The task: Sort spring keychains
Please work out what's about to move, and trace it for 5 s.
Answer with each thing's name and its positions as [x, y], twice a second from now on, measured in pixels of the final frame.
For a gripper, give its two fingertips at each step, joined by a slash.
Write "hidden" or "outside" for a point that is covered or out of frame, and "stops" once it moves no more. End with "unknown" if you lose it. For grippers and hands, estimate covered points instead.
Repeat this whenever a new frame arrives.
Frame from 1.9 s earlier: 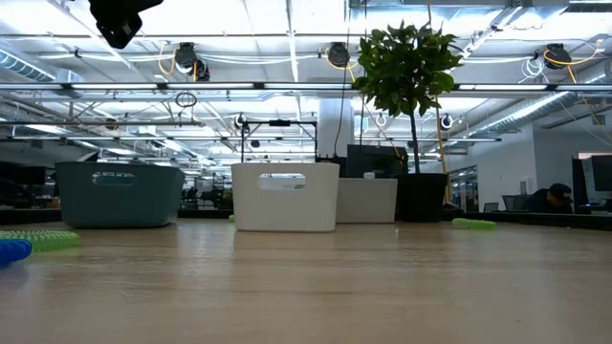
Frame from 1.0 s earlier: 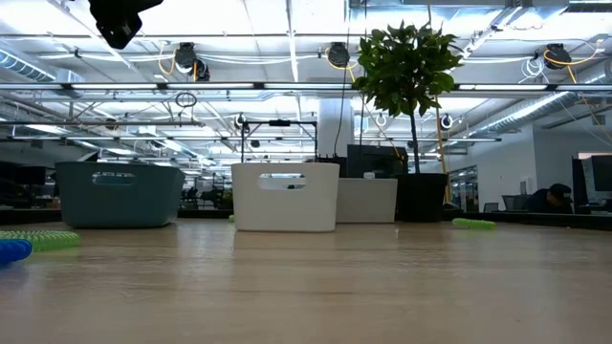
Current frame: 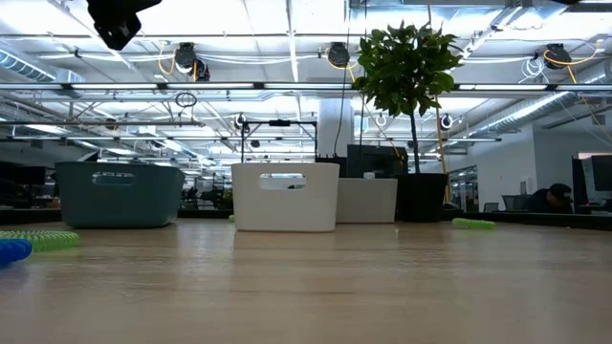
blue spring keychain: hidden hidden [333, 29] [319, 58] [302, 94] [292, 131] [292, 171] [291, 182] hidden hidden hidden
robot's right gripper: outside outside [329, 21]/[329, 21] [285, 80]/[285, 80] [286, 104]/[286, 104] [288, 131]/[288, 131] [290, 174]/[290, 174] [289, 182]/[289, 181] [278, 177]/[283, 174] [262, 156]/[270, 153] [260, 81]/[269, 88]

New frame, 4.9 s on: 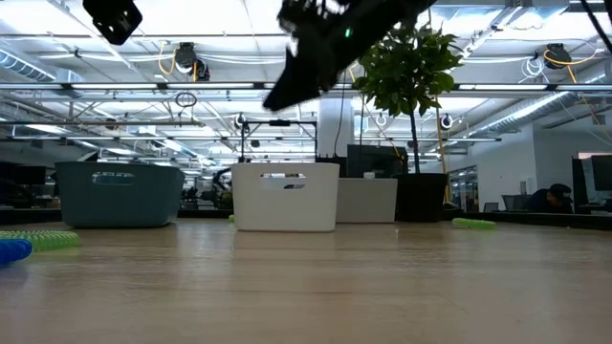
robot's left gripper: outside [156, 21]/outside [151, 46]/[124, 12] [98, 112]/[53, 86] [28, 151]/outside [21, 193]/outside [48, 195]/outside [55, 219]/outside [66, 242]/outside [36, 260]/[10, 267] outside
robot's right gripper: [259, 104]/[268, 107] [280, 19]/[286, 39] outside/[293, 16] outside outside outside outside outside outside outside outside

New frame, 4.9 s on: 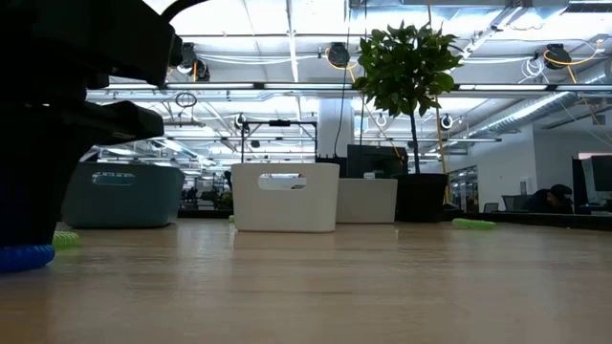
blue spring keychain: [13, 259] [17, 197] [21, 136] [25, 75] [78, 87] [132, 99] [164, 106] hidden hidden hidden hidden
robot's left gripper: outside [3, 207]/[2, 207] [56, 141]/[56, 141] [51, 89]/[51, 89] [46, 86]/[46, 86] [131, 112]/[131, 112] [210, 116]/[210, 116] [278, 138]/[278, 138] [303, 184]/[303, 184] [302, 209]/[302, 210] [306, 208]/[306, 211]

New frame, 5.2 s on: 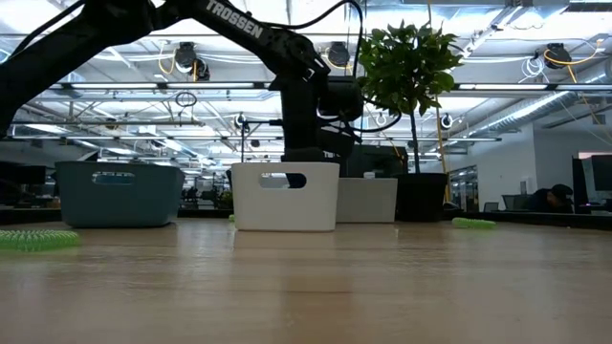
robot's left gripper: [305, 207]/[306, 211] [287, 164]/[288, 165] [256, 92]/[247, 77] [155, 90]/[142, 71] [112, 94]/[103, 76] [163, 106]/[169, 92] [207, 123]/[207, 122] [229, 134]/[225, 135] [253, 159]/[248, 161] [264, 193]/[251, 195] [267, 216]/[254, 218]

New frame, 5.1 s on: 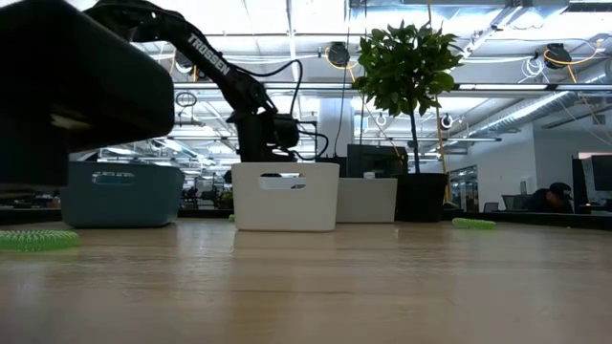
blue spring keychain: hidden hidden hidden [242, 155] [238, 121] [233, 87] [261, 97] [275, 159] hidden hidden hidden
robot's left gripper: [268, 218]/[256, 221] [255, 221]/[253, 221] [252, 209]/[251, 209] [237, 154]/[236, 153] [218, 99]/[217, 98] [230, 88]/[229, 87] [258, 98]/[258, 98] [272, 156]/[272, 156] [287, 195]/[286, 195] [288, 200]/[285, 200] [291, 183]/[287, 181]

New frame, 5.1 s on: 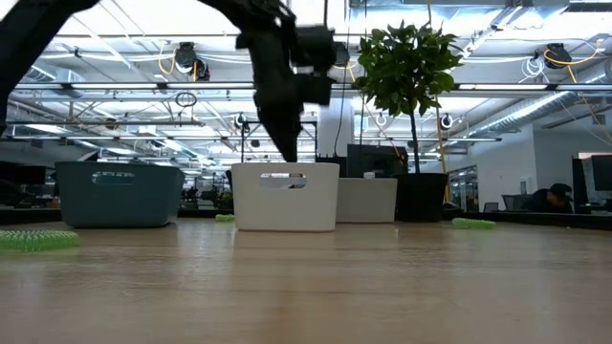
green spring keychain: hidden hidden hidden hidden hidden hidden hidden hidden [580, 181] [436, 117] [334, 62]
robot's left gripper: [293, 168]/[290, 163] [267, 86]/[258, 67] [183, 97]/[170, 74] [146, 101]/[124, 76] [144, 102]/[125, 75] [143, 101]/[126, 77] [141, 101]/[127, 76] [140, 101]/[128, 78] [141, 101]/[128, 77] [168, 79]/[158, 46] [204, 54]/[199, 17]
robot's right gripper: outside outside outside outside/[598, 19] outside outside outside outside [597, 178]/[597, 178] [423, 114]/[423, 114] [338, 51]/[338, 51]

